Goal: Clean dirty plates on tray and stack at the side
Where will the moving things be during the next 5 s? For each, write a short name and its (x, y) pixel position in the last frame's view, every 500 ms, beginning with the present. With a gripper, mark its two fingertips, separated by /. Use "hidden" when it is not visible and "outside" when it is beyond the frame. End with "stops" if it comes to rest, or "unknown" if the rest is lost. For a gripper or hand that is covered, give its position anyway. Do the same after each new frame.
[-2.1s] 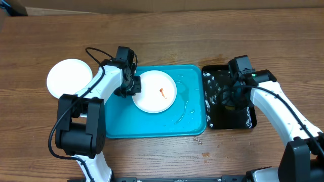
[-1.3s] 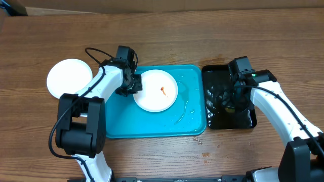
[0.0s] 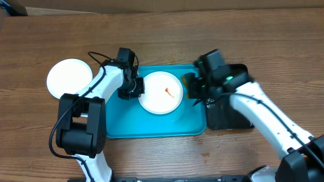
green and yellow sponge: (188, 85) hidden hidden hidden hidden hidden hidden hidden (198, 74) (226, 99) (226, 104)
robot's right gripper: (189, 91)/(189, 91) (179, 93)/(179, 93) (177, 95)/(187, 94) (176, 93)/(186, 92) (181, 96)/(182, 96) (180, 96)/(180, 96) (174, 95)/(174, 95) (160, 96)/(161, 96) (204, 75)/(204, 75) (229, 100)/(229, 100) (224, 97)/(238, 101)

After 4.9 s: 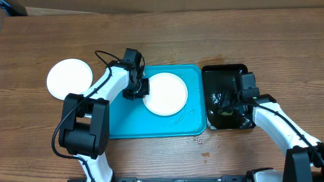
white plate with sauce smear: (165, 94) (165, 94) (165, 94) (165, 94) (164, 93) (162, 86) (173, 71) (193, 63) (206, 63) (218, 62) (219, 62)
robot's left gripper: (144, 96)/(144, 96) (144, 96)/(144, 96) (144, 96)/(144, 96) (144, 96)/(144, 96) (144, 96)/(144, 96) (138, 85)/(138, 85) (146, 73)/(146, 73) (179, 59)/(179, 59) (191, 54)/(191, 54) (197, 54)/(197, 54) (208, 52)/(208, 52)
robot's right gripper: (223, 98)/(237, 102) (226, 99)/(235, 101) (222, 96)/(239, 101) (222, 100)/(242, 105) (223, 104)/(243, 109) (236, 79)/(260, 88) (260, 78)/(282, 93) stops

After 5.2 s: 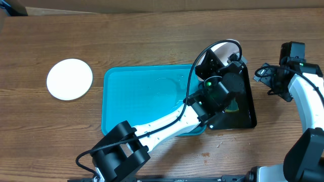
white plate with sauce smear: (218, 62) (219, 64) (217, 72) (166, 74) (116, 76) (74, 78) (70, 79) stops
robot's left gripper: (209, 51)/(209, 51) (210, 53)/(210, 53) (198, 59)/(198, 59) (138, 60)/(138, 60) (76, 83)/(76, 82) (58, 93)/(58, 93) (53, 95)/(53, 95) (49, 98)/(62, 79) (58, 93)/(71, 76) stops
robot's right gripper: (260, 78)/(282, 93) (260, 78)/(282, 93) (260, 78)/(282, 93) (260, 78)/(282, 93) (260, 78)/(282, 93) (260, 78)/(282, 93) (260, 78)/(282, 93) (260, 78)/(282, 93) (260, 78)/(282, 93) (260, 78)/(282, 93) (253, 75)/(276, 88)

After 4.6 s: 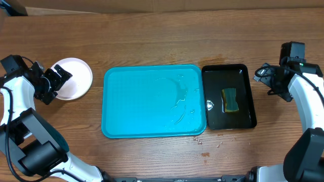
robot's left gripper: (58, 93)/(71, 75) (58, 93)/(71, 75) (58, 93)/(71, 75) (58, 93)/(71, 75) (58, 93)/(71, 75) (58, 93)/(71, 75) (58, 93)/(71, 75) (58, 93)/(71, 75) (58, 93)/(71, 75) (58, 93)/(71, 75) (68, 73)/(87, 59)
robot's right gripper: (260, 78)/(282, 93) (248, 70)/(272, 83) (248, 71)/(277, 80) (294, 102)/(322, 110) (275, 96)/(298, 97) (252, 97)/(274, 102) (242, 101)/(269, 102) (239, 102)/(267, 101) stops

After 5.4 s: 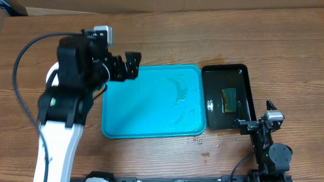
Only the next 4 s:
robot's left gripper: (110, 55)/(136, 54) (82, 77)/(116, 82) (73, 91)/(108, 98) (76, 99)/(109, 106) (91, 106)/(116, 104) (94, 107)/(119, 106) stops

